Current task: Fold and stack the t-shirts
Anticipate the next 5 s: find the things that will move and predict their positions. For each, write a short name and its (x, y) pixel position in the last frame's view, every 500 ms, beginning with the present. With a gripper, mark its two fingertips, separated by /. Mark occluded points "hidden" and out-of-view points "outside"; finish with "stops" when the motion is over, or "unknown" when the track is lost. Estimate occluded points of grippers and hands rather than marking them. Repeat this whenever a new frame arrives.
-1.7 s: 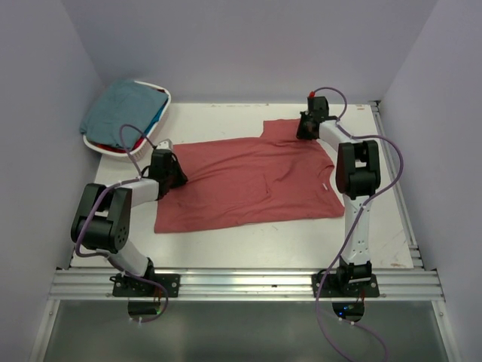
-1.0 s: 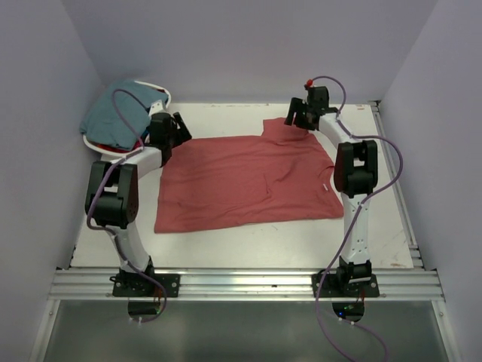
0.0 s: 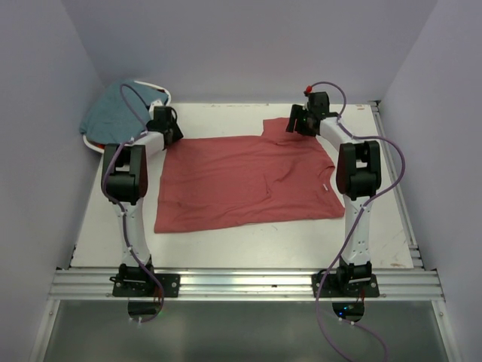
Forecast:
salmon-red t-shirt: (250, 179) (249, 178) (248, 177) (247, 176) (247, 176) (247, 176) (248, 173) (250, 168) (249, 169) (248, 179) (247, 181)
robot's left gripper: (168, 140)/(177, 135) (170, 142)/(170, 142) (171, 135)/(171, 135) (173, 127)/(173, 127) (173, 130)/(173, 130) (174, 132)/(174, 132) (174, 125)/(174, 125) (173, 119)/(173, 119) (171, 128)/(171, 128) (171, 152)/(171, 152) (169, 155)/(169, 155)
robot's right gripper: (287, 130)/(301, 133) (291, 131)/(303, 133) (295, 101)/(312, 104) (299, 115)/(315, 118) (303, 116)/(306, 117) (303, 118)/(303, 118) (307, 107)/(307, 107) (311, 86)/(311, 86) (313, 106)/(313, 106) (319, 128)/(319, 128) (318, 154)/(318, 154)

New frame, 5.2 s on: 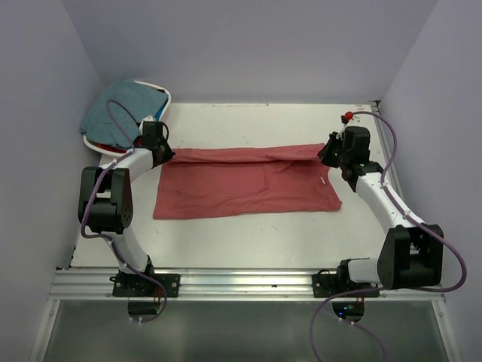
salmon-red t-shirt: (247, 181) (247, 182) (247, 182) (245, 183) (245, 184) (245, 184) (245, 184) (244, 184) (244, 187) (242, 190) (241, 192)
robot's left gripper: (168, 156)/(168, 156) (168, 160)/(168, 160) (168, 162)/(168, 162) (167, 165)/(167, 165) (151, 174)/(172, 162) (154, 171)/(175, 158) (156, 176)/(176, 163) stops
robot's right gripper: (319, 153)/(319, 153) (313, 175)/(313, 175) (314, 180)/(314, 180) (314, 182)/(314, 182) (303, 187)/(325, 191) (289, 149)/(309, 153) (280, 151)/(290, 153) (281, 160)/(283, 160) (282, 171)/(282, 171) (280, 184)/(280, 184) (265, 197)/(274, 200)

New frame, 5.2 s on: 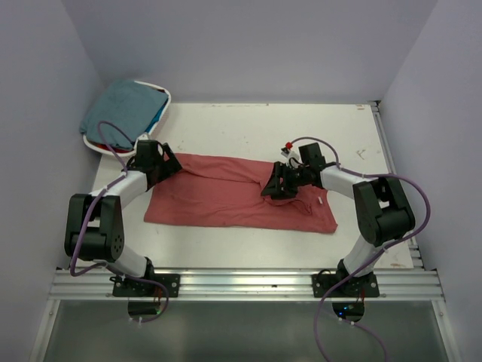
salmon-red t-shirt: (240, 194) (240, 194) (240, 194) (240, 194) (240, 194) (240, 194) (240, 194) (240, 194) (240, 192) (247, 180) (258, 179)
robot's left gripper: (158, 178)/(178, 166) (158, 178)/(178, 166) (159, 178)/(179, 166) (160, 180)/(180, 168) (160, 180)/(180, 168) (183, 161)/(199, 154) (227, 149)/(234, 149) (190, 157)/(192, 156) (186, 177)/(187, 177) (192, 179)/(192, 179) (236, 199)/(236, 199)
robot's right gripper: (261, 194)/(270, 197) (257, 188)/(262, 190) (292, 179)/(292, 179) (294, 197)/(294, 197) (288, 226)/(288, 226) (301, 206)/(301, 206) (307, 203)/(307, 203) (305, 194)/(305, 194) (302, 191)/(302, 191) (301, 165)/(301, 165) (282, 138)/(282, 138)

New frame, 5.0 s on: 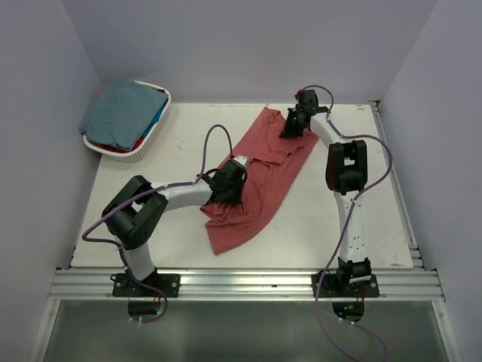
salmon-red t-shirt: (258, 179) (267, 187) (272, 191) (273, 192) (273, 192) (272, 192) (271, 192) (267, 186) stops
robot's left gripper: (239, 201)/(239, 201) (263, 226)/(263, 226) (266, 246)/(266, 246) (250, 204)/(259, 205) (225, 160)/(225, 160) (240, 160)/(240, 160) (237, 160)/(237, 160) (233, 144)/(233, 144) (210, 152)/(222, 151) (216, 238)/(228, 239) (219, 251)/(231, 251)
robot's right gripper: (281, 137)/(281, 137) (265, 132)/(265, 132) (259, 131)/(259, 131) (260, 117)/(260, 117) (288, 122)/(288, 122) (289, 171)/(289, 171) (289, 178)/(289, 178) (290, 181)/(290, 181) (290, 182)/(302, 183) (297, 222)/(310, 226) (303, 240)/(317, 246)

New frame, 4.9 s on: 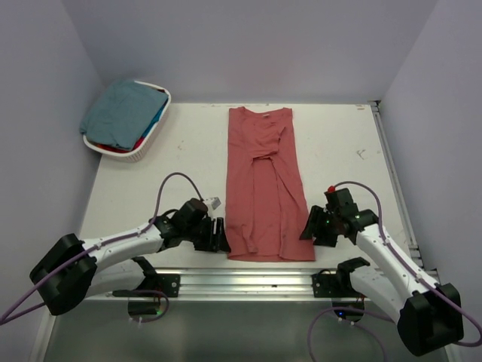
salmon-red t-shirt: (267, 186) (267, 186) (267, 186) (265, 184) (264, 178) (262, 166) (258, 157) (259, 154) stops
robot's left gripper: (218, 249)/(230, 249) (223, 250)/(235, 250) (230, 251)/(232, 251) (228, 249)/(228, 249) (225, 226)/(225, 226) (225, 191)/(225, 191) (224, 161)/(224, 161) (225, 148)/(225, 148) (206, 121)/(225, 118) (218, 135)/(235, 136) (230, 172)/(239, 173)
robot's right gripper: (300, 237)/(313, 242) (308, 250)/(321, 256) (309, 256)/(310, 256) (308, 252)/(308, 252) (302, 228)/(302, 228) (299, 190)/(299, 190) (294, 161)/(294, 161) (297, 150)/(297, 150) (284, 124)/(304, 132) (284, 146)/(303, 152) (285, 165)/(285, 165)

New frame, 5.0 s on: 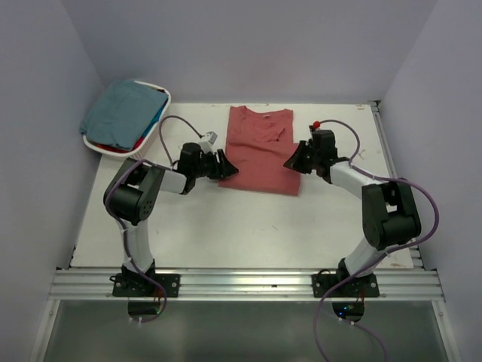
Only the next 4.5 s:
salmon-red t-shirt: (261, 152) (255, 171) (252, 175) (252, 175) (252, 175) (252, 175) (252, 175) (253, 176) (255, 185) (256, 195)
robot's left gripper: (230, 170)/(238, 171) (234, 203)/(241, 204) (217, 207)/(235, 208) (214, 221)/(232, 222) (219, 214)/(237, 213) (215, 216)/(234, 214) (220, 216)/(235, 213) (237, 217)/(237, 217) (231, 225)/(231, 225) (224, 221)/(224, 221)
robot's right gripper: (285, 164)/(285, 164) (288, 178)/(288, 178) (287, 181)/(301, 185) (286, 210)/(298, 214) (291, 209)/(303, 212) (294, 206)/(305, 209) (294, 205)/(301, 207) (298, 208)/(298, 208) (301, 208)/(301, 208) (303, 214)/(303, 214)

